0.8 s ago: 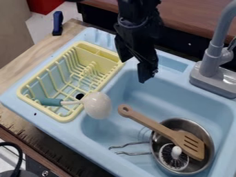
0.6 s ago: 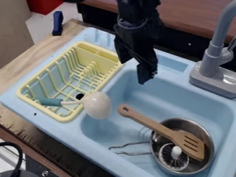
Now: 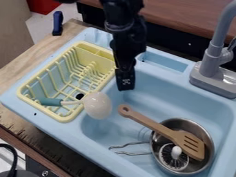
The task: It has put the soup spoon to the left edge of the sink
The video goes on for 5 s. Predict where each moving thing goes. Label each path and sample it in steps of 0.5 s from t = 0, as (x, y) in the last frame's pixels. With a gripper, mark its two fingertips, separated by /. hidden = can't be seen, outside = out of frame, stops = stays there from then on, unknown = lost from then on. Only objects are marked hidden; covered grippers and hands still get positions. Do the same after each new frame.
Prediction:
white soup spoon with teal handle: (77, 104) (77, 104) (77, 104) (77, 104) (77, 104) (77, 103) (77, 101) (77, 99) (76, 97) (81, 80) (87, 66)
black robot gripper: (126, 89)/(121, 67) (110, 77)/(114, 55) (79, 70)/(88, 47) (70, 80)/(82, 59) (61, 91)/(76, 70) (54, 100)/(72, 80) (59, 105)/(72, 88) (64, 109)/(72, 96) (65, 105)/(67, 98) (69, 88)/(72, 82) (76, 72)/(79, 68)

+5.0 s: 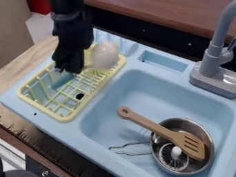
white soup spoon with teal handle: (87, 66) (109, 59) (137, 53) (139, 58) (140, 61) stops
black robot gripper: (76, 72)/(79, 68) (97, 66)/(99, 61) (125, 62)/(126, 57) (132, 63)/(133, 59) (137, 63)/(138, 58) (139, 61)/(141, 56) (138, 67)/(140, 54) (136, 76)/(133, 55) (128, 91)/(111, 67) (123, 104)/(96, 81) (120, 112)/(93, 89)

